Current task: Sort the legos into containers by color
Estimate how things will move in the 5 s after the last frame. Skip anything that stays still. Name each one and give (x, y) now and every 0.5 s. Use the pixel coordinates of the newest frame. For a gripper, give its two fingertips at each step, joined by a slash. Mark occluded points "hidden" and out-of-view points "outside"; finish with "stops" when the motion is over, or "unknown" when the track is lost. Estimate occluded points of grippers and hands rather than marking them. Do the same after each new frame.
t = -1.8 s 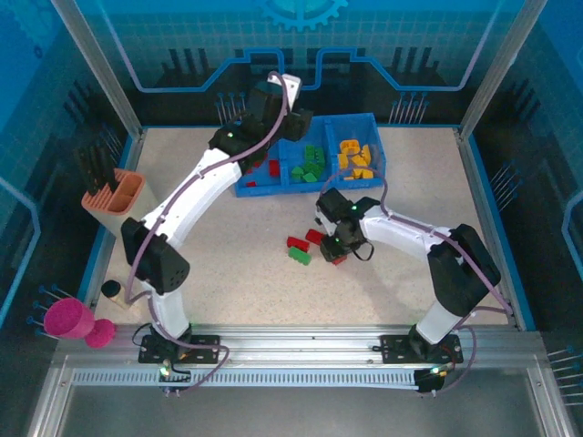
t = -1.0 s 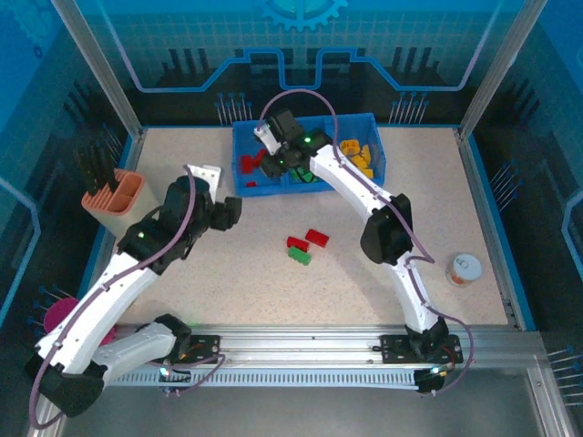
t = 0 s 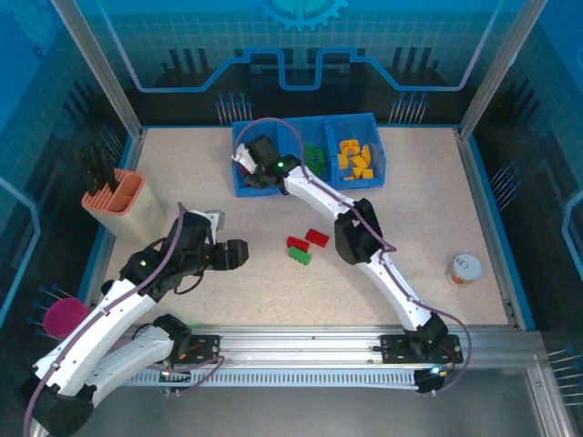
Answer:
robot's left gripper: (221, 249)/(244, 249) (226, 255)/(251, 256) (261, 257)/(286, 256) (283, 266)/(307, 256) (290, 269)/(311, 257) (293, 273)/(305, 266) (290, 274)/(294, 272) (285, 243)/(291, 242) (297, 169)/(302, 169) (297, 158)/(302, 158) (305, 160)/(309, 159)
robot's right gripper: (251, 178)/(258, 169) (249, 178)/(258, 166) (249, 160)/(260, 146) (304, 158)/(321, 144) (348, 185)/(369, 176) (349, 182)/(369, 175) (350, 181)/(372, 174) (347, 191)/(367, 184) (335, 215)/(354, 207) (327, 230)/(346, 221) (328, 231)/(347, 221)

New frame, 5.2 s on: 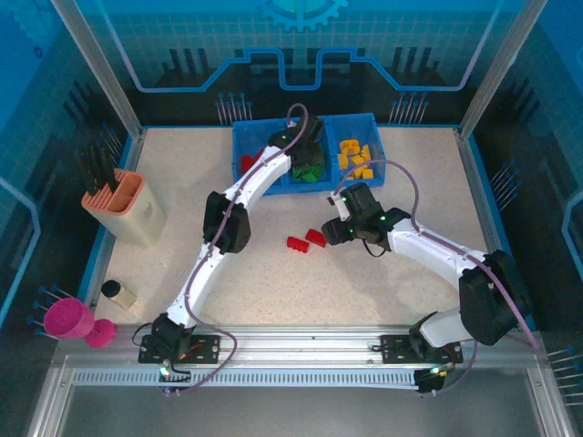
robot's left gripper: (304, 160)/(313, 158) (305, 149)/(317, 148) (279, 165)/(294, 182) (280, 222)/(285, 241) (293, 229)/(294, 247) (297, 234)/(297, 253) (295, 245)/(295, 256) (288, 240)/(289, 246) (265, 169)/(269, 175) (248, 133)/(254, 136) (255, 147)/(261, 149)
robot's right gripper: (328, 230)/(348, 221) (331, 229)/(352, 219) (339, 223)/(362, 214) (338, 233)/(362, 222) (345, 232)/(369, 222) (346, 232)/(370, 223) (346, 232)/(370, 223) (346, 231)/(370, 223) (345, 231)/(369, 223) (343, 221)/(368, 214) (345, 220)/(372, 212)

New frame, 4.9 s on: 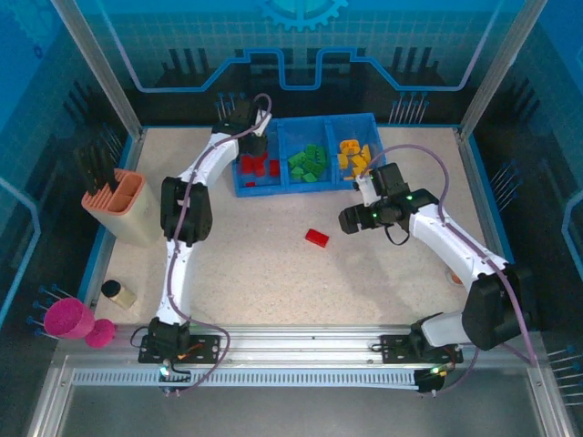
robot's left gripper: (254, 144)/(260, 146) (258, 147)/(269, 151) (256, 149)/(265, 152) (279, 195)/(289, 207) (295, 219)/(298, 236) (312, 220)/(310, 239) (320, 224)/(316, 243) (318, 229)/(315, 246) (315, 237)/(314, 247) (306, 233)/(307, 241) (273, 126)/(278, 133)
robot's right gripper: (345, 222)/(371, 214) (346, 218)/(373, 209) (345, 218)/(373, 210) (348, 214)/(376, 206) (353, 208)/(382, 200) (358, 210)/(388, 203) (364, 210)/(392, 207) stops

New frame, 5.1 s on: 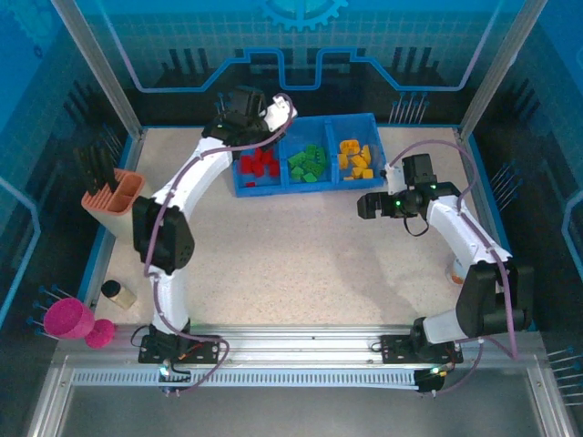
red lego brick: hidden hidden (262, 139) (265, 145) (268, 150) stops
robot's left gripper: (274, 123)/(279, 130) (258, 126)/(264, 132) (254, 143)/(260, 148) (254, 151)/(263, 157) (255, 151)/(262, 157) (249, 126)/(255, 130) (204, 139)/(222, 143) (174, 199)/(208, 198) (181, 220)/(212, 216) (193, 206)/(223, 206) (193, 202)/(223, 203)
robot's right gripper: (362, 209)/(390, 207) (370, 205)/(401, 204) (365, 207)/(396, 207) (364, 209)/(395, 209) (364, 210)/(394, 210) (363, 211)/(393, 210) (369, 206)/(401, 203) (383, 200)/(419, 196) (383, 204)/(418, 202) (378, 206)/(413, 200) (377, 219)/(408, 212)

